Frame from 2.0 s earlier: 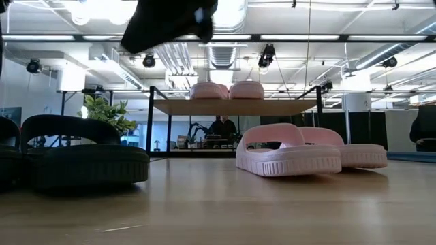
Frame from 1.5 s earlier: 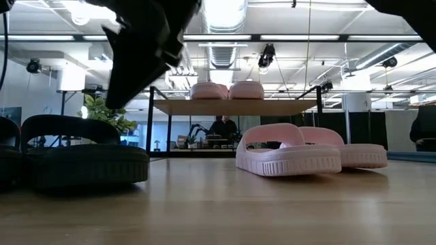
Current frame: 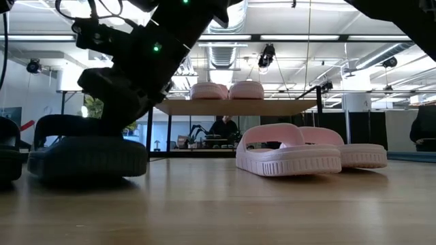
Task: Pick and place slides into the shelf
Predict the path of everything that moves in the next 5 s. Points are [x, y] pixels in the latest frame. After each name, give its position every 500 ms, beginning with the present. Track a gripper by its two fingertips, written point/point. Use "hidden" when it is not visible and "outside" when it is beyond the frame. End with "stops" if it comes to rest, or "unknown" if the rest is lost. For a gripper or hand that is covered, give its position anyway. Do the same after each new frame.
black slide sandal: [87, 148] [150, 124] [181, 140] [206, 153] stops
black slide sandal: [8, 152] [8, 152] [8, 152] [8, 152] [10, 151] [12, 150] [37, 151] [48, 151] [49, 151] [58, 152] [75, 153]
robot's left gripper: outside outside outside outside outside outside [29, 157]/[29, 157] outside outside outside [82, 166]/[82, 166]
robot's right gripper: [104, 138]/[110, 133] [164, 118]/[164, 118] [229, 138]/[230, 138] [226, 149]/[237, 140] [216, 106]/[229, 99] [214, 71]/[226, 67] [219, 71]/[230, 67] [223, 72]/[235, 68] stops

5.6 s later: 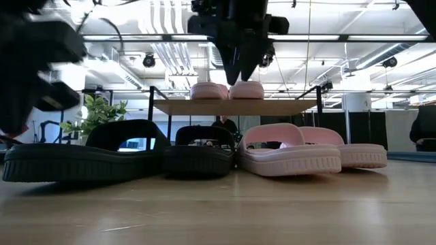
black slide sandal: [94, 154] [94, 154] [94, 154] [94, 154] [94, 154] [102, 155] [105, 153] stops
robot's left gripper: [13, 128]/[13, 128] outside outside outside [38, 147]/[38, 147] [72, 167]/[72, 167] [103, 108]/[103, 108] [43, 108]/[43, 108] [95, 129]/[95, 129] [124, 120]/[124, 120] [64, 133]/[64, 133]
robot's right gripper: [232, 84]/[244, 81] [225, 85]/[234, 87] [226, 133]/[227, 133] [213, 132]/[213, 132] [202, 142]/[202, 142] [202, 162]/[202, 162] [188, 143]/[188, 143] [209, 78]/[209, 78] [248, 70]/[248, 70] [249, 69]/[249, 69] [252, 72]/[252, 72]

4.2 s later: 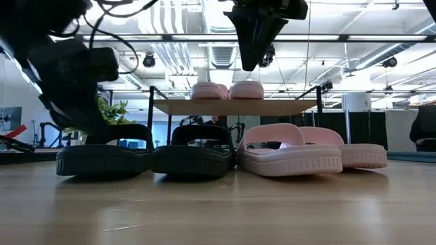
black slide sandal: [194, 152] [194, 152] [194, 152] [214, 152] stops
black slide sandal: [106, 152] [106, 152] [106, 152] [138, 152] stops
pink slide sandal: [288, 152] [288, 152] [288, 152] [297, 152] stops
pink slide sandal: [335, 149] [335, 149] [335, 149] [343, 149] [343, 149] [343, 149] [343, 149] [350, 152] [368, 152] stops
robot's left gripper: [109, 134]/[109, 134] [82, 103]/[82, 103] [84, 150]/[84, 150] [112, 152]/[112, 152] [94, 96]/[94, 96] [91, 83]/[91, 83] [100, 86]/[100, 86] [106, 82]/[106, 82] [110, 79]/[110, 79] stops
robot's right gripper: [249, 69]/[249, 69] [251, 69]/[251, 69] [251, 71]/[251, 71] [253, 72]/[253, 72] [313, 56]/[313, 56] [407, 114]/[407, 114] [356, 134]/[356, 134] [369, 165]/[369, 165] [394, 161]/[394, 161] [410, 100]/[410, 100] outside

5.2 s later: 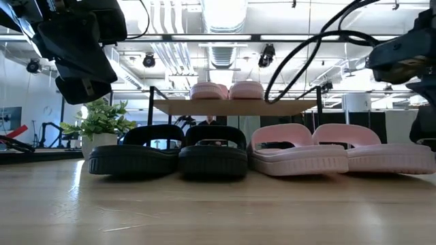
black slide sandal: [138, 152] [138, 152] [138, 152] [139, 152] [150, 151] [163, 151] stops
pink slide sandal: [297, 152] [297, 152] [297, 152] [297, 152] [291, 151] [278, 150] [271, 149] stops
pink slide sandal: [371, 151] [371, 151] [371, 151] [368, 151] [355, 151] [335, 150] [325, 149] [320, 149] stops
robot's left gripper: [112, 77]/[112, 77] [103, 91]/[103, 91] [91, 134]/[91, 134] [120, 146]/[120, 146] [130, 163]/[130, 163] [138, 160]/[138, 160] [143, 156]/[143, 156] [138, 127]/[138, 127] [110, 96]/[110, 96] [101, 90]/[101, 90] [98, 89]/[98, 89]
robot's right gripper: outside outside [418, 163]/[418, 163] [391, 162]/[391, 162] [379, 161]/[379, 161] [359, 159]/[359, 159] [346, 156]/[346, 156] [350, 155]/[350, 155] [374, 143]/[374, 143] [348, 161]/[348, 161] [364, 166]/[364, 166]

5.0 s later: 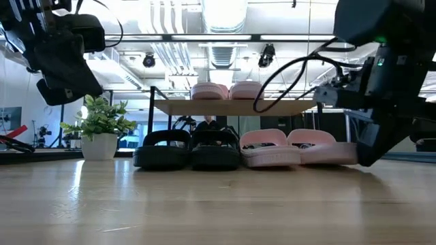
pink slide sandal: [269, 149] [272, 149] [272, 149] [271, 149] [260, 148] stops
pink slide sandal: [320, 148] [315, 148] [314, 148] stops
robot's left gripper: [98, 89]/[98, 89] [99, 91]/[99, 91] [99, 91]/[99, 91] [99, 90]/[99, 90] [99, 90]/[99, 90] [101, 90]/[101, 90] [101, 90]/[101, 90] [120, 96]/[120, 96] [147, 156]/[147, 156] [159, 160]/[159, 160] [158, 146]/[158, 146]
robot's right gripper: [364, 166]/[364, 166] [356, 162]/[356, 162] [336, 147]/[336, 147] [295, 168]/[295, 168] [256, 159]/[256, 159] [224, 152]/[224, 152] [212, 149]/[212, 149] [203, 134]/[203, 134] [246, 45]/[246, 45] [260, 20]/[260, 20] [291, 12]/[291, 12]

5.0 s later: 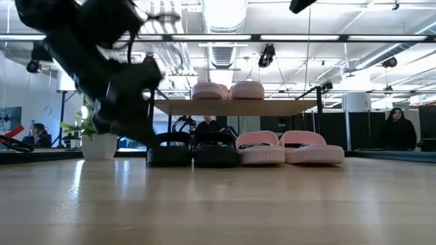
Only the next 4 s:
robot's left gripper: [158, 146]/[158, 146] [165, 156]/[165, 156] [180, 121]/[180, 121] [217, 136]/[217, 136] [212, 138]/[212, 138] [223, 117]/[223, 117] [130, 73]/[130, 73] [112, 36]/[112, 36] [112, 37]/[112, 37]
robot's right gripper: [291, 12]/[291, 12] [299, 8]/[299, 8] [303, 11]/[303, 11] [308, 6]/[308, 6] [314, 10]/[314, 10] [337, 15]/[337, 15] [293, 84]/[293, 84] [281, 143]/[281, 143] [267, 153]/[267, 153]

